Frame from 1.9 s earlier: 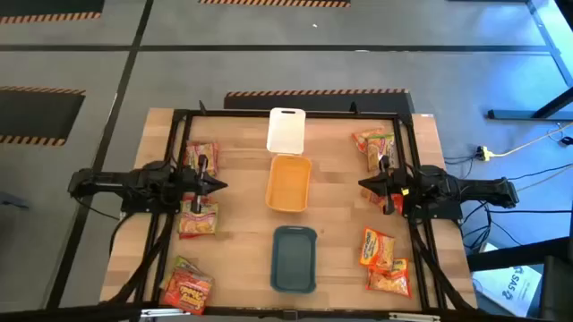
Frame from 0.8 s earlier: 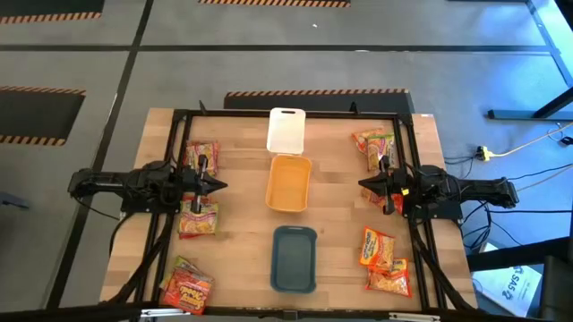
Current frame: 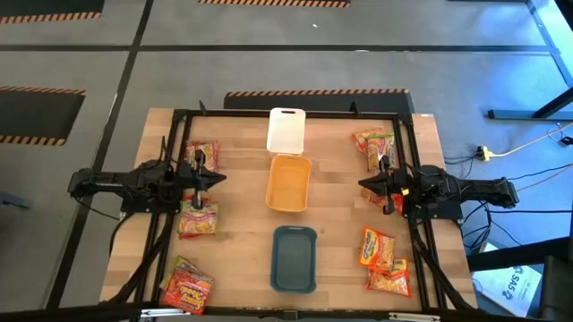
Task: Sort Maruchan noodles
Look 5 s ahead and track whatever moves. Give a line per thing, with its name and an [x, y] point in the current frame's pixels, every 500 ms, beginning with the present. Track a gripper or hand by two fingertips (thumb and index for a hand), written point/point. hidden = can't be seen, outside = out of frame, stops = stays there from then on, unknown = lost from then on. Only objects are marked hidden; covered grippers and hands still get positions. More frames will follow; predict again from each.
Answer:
green Maruchan noodle packet: [381, 153] [381, 153] [381, 153] [381, 153] [381, 153] [379, 155] [362, 158] [354, 159] [351, 156] stops
robot's left gripper: [227, 178]/[227, 178] [220, 155]/[220, 155] [223, 155]/[223, 155] [225, 153]/[225, 153] [225, 152]/[225, 152] [225, 152]/[225, 152] [225, 152]/[225, 152] [226, 153]/[226, 153] [245, 151]/[245, 151] [302, 151]/[302, 151] [336, 167]/[336, 167]
robot's right gripper: [358, 183]/[358, 183] [365, 166]/[365, 165] [357, 150]/[357, 150] [363, 139]/[376, 131] [365, 148]/[379, 140] [369, 146]/[374, 142] [350, 150]/[350, 150] [332, 156]/[334, 152] [354, 156]/[366, 147] [352, 159]/[362, 153] [345, 163]/[352, 157]

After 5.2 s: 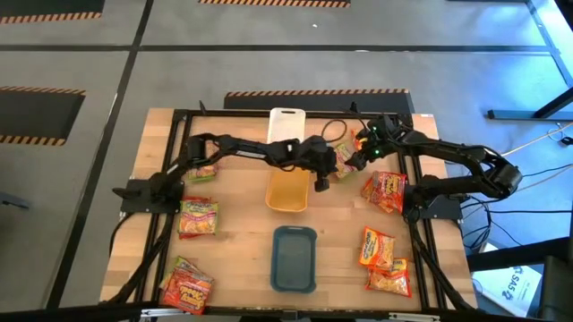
green Maruchan noodle packet: [347, 157] [345, 159] [340, 162] [338, 163] [338, 162] [340, 150] [328, 131] [299, 111] [286, 113] [288, 116] [290, 120]
hand on the right: outside outside outside outside outside outside outside outside [329, 301]/[333, 288] [327, 301]/[328, 286] [321, 296]/[320, 281]
robot's left gripper: [338, 171]/[338, 171] [334, 174]/[334, 174] [334, 174]/[334, 174] [334, 174]/[334, 174] [335, 173]/[335, 173] [324, 164]/[324, 164] [281, 156]/[281, 156] [265, 151]/[265, 151] [265, 155]/[265, 155] stops
robot's right gripper: [345, 163]/[352, 157] [348, 163]/[356, 157] [345, 165]/[353, 160] [336, 168]/[341, 163] [339, 163]/[341, 162] [343, 153]/[344, 151] [332, 136]/[333, 134] [304, 115]/[304, 112] [293, 116]/[293, 114] [296, 119]/[296, 117] [295, 122]/[295, 116]

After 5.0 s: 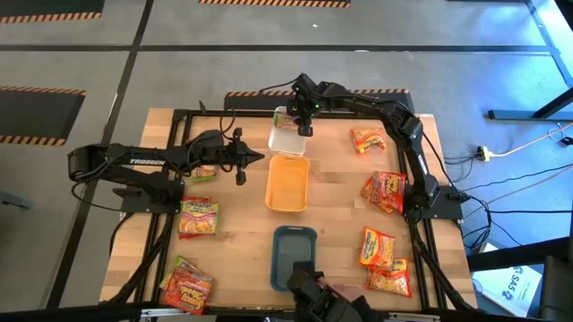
green Maruchan noodle packet: [201, 161] [201, 161] [201, 161] [201, 161] [207, 160] [212, 159] [213, 159] [214, 160] [218, 161] [224, 160] [234, 154]
robot's left gripper: [265, 156]/[265, 156] [265, 156]/[265, 156] [254, 144]/[256, 151] [212, 146]/[219, 151] [218, 155]/[224, 160] [234, 150]/[240, 157] [206, 138]/[215, 144] [211, 149]/[218, 155] [220, 153]/[221, 154] [228, 154]/[228, 154] [238, 150]/[238, 150]
robot's right gripper: [295, 122]/[295, 116] [296, 117]/[297, 107] [311, 144]/[310, 134] [324, 158]/[324, 147] [325, 163]/[325, 153] [323, 160]/[323, 150] [322, 165]/[321, 154] [321, 168]/[320, 158] [320, 167]/[319, 157] [318, 164]/[318, 154] [308, 155]/[309, 143]

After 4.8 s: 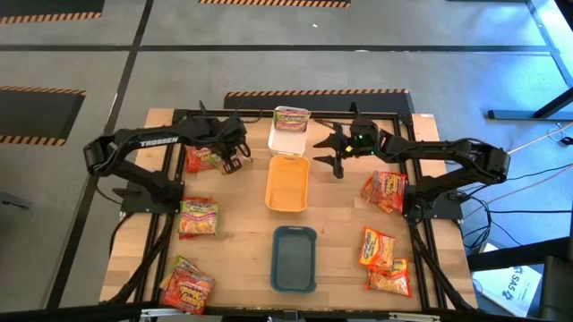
green Maruchan noodle packet: [228, 157] [243, 151] [258, 146] [271, 142] [277, 140] [283, 137] [288, 135] [288, 128] [288, 121] [292, 124] [286, 132]
robot's left gripper: [233, 152]/[233, 152] [243, 148]/[243, 148] [257, 142]/[257, 142] [264, 140]/[265, 141] [263, 128]/[266, 137] [273, 124]/[278, 137] [283, 131]/[286, 145] [284, 126]/[285, 133] [284, 120]/[284, 126] [287, 125]/[287, 131] [285, 128]/[285, 134]
robot's right gripper: [313, 157]/[313, 147] [294, 156]/[296, 140] [270, 153]/[273, 139] [268, 152]/[269, 146] [288, 144]/[289, 140] [290, 147]/[290, 142] [289, 146]/[289, 141] [296, 145]/[297, 129] [317, 149]/[321, 134] [318, 151]/[323, 137] [316, 155]/[319, 141]

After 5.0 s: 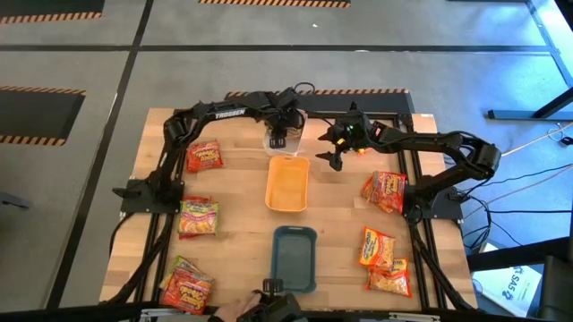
green Maruchan noodle packet: [286, 132] [286, 134] [286, 136] [286, 138] [286, 139] [286, 140] [286, 138] [290, 134] [295, 130] stops
hand on the left: [252, 311]/[259, 294] [265, 305]/[256, 295] [250, 314]/[245, 305] outside outside outside outside outside outside outside outside
robot's left gripper: [285, 128]/[285, 134] [286, 120]/[287, 130] [285, 112]/[286, 122] [269, 116]/[272, 126] [269, 135]/[272, 144] stops
robot's right gripper: [316, 155]/[319, 141] [316, 158]/[317, 143] [315, 158]/[317, 143] [312, 155]/[314, 139] [300, 144]/[303, 128] [295, 147]/[296, 132] [297, 144]/[297, 135] [297, 136]/[297, 135] [306, 127]/[306, 126] [307, 122]/[309, 121] [307, 126]/[314, 117]

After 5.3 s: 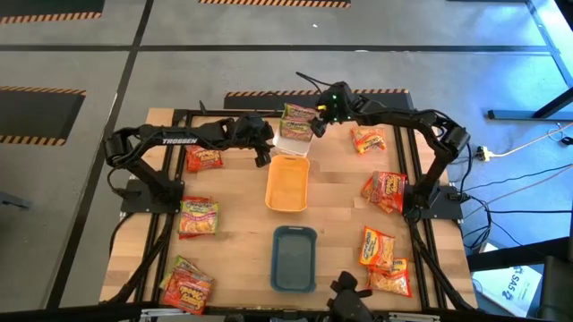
robot's left gripper: [272, 136]/[275, 146] [274, 137]/[276, 147] [275, 141]/[278, 150] [275, 141]/[278, 150] [276, 140]/[278, 150] [274, 133]/[276, 143] [279, 133]/[281, 143] [279, 136]/[281, 145] [279, 136]/[281, 146] [275, 142]/[277, 152] [253, 166]/[256, 177]
robot's right gripper: [308, 121]/[316, 111] [306, 122]/[311, 110] [304, 142]/[306, 128] [299, 148]/[300, 135] [299, 140]/[300, 138] [301, 134]/[301, 134] [307, 125]/[307, 125] [310, 122]/[310, 122] [306, 121]/[311, 115] [307, 132]/[311, 121] [303, 181]/[303, 169]

